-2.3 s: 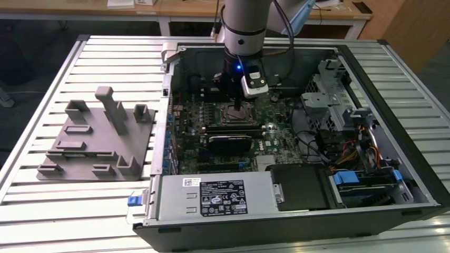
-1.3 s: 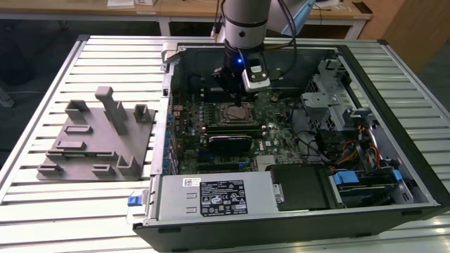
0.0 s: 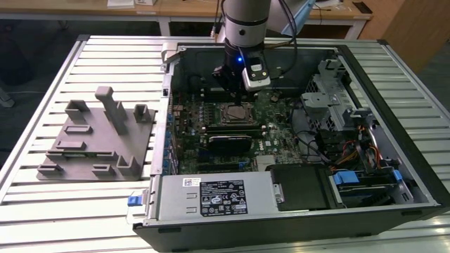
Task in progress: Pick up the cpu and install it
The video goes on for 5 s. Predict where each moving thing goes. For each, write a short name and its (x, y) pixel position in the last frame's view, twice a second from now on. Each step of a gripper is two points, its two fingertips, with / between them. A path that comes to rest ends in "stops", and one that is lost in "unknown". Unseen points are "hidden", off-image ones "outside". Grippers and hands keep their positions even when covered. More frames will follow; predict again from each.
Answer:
gripper: (238, 106)/(237, 106) (238, 106)/(237, 106) (238, 107)/(237, 107) (238, 108)/(238, 108) (238, 109)/(238, 109) (238, 110)/(238, 110) (238, 111)/(238, 111) (239, 113)/(238, 113) (239, 115)/(239, 115) stops

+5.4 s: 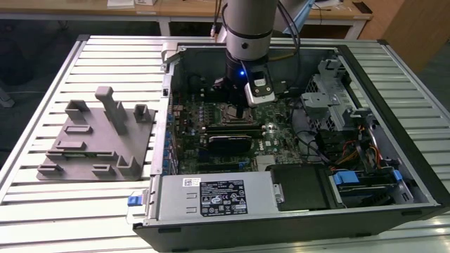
gripper: (239, 118)/(239, 118) (239, 119)/(239, 119) (237, 119)/(237, 119) (234, 121)/(234, 121) (233, 121)/(233, 121) (233, 120)/(233, 120) (232, 121)/(232, 121) (231, 122)/(231, 122) (230, 122)/(230, 122) stops

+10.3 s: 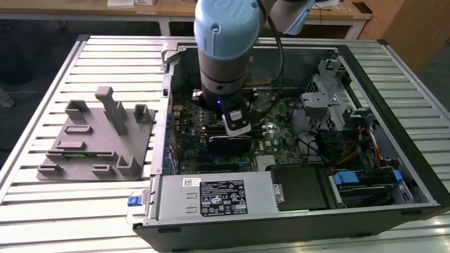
gripper: (220, 118)/(220, 118) (220, 118)/(220, 118) (221, 119)/(221, 119) (225, 120)/(224, 120) (230, 120)/(230, 120) (233, 121)/(233, 121) (235, 120)/(235, 120) (236, 120)/(235, 120) (236, 121)/(236, 121) (236, 122)/(236, 122) (236, 118)/(236, 118)

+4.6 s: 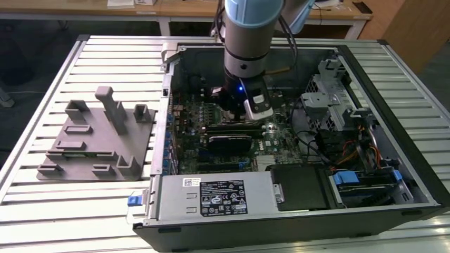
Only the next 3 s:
gripper: (236, 121)/(236, 121) (236, 117)/(236, 117) (236, 115)/(236, 115) (236, 114)/(236, 114) (236, 111)/(236, 111) stops

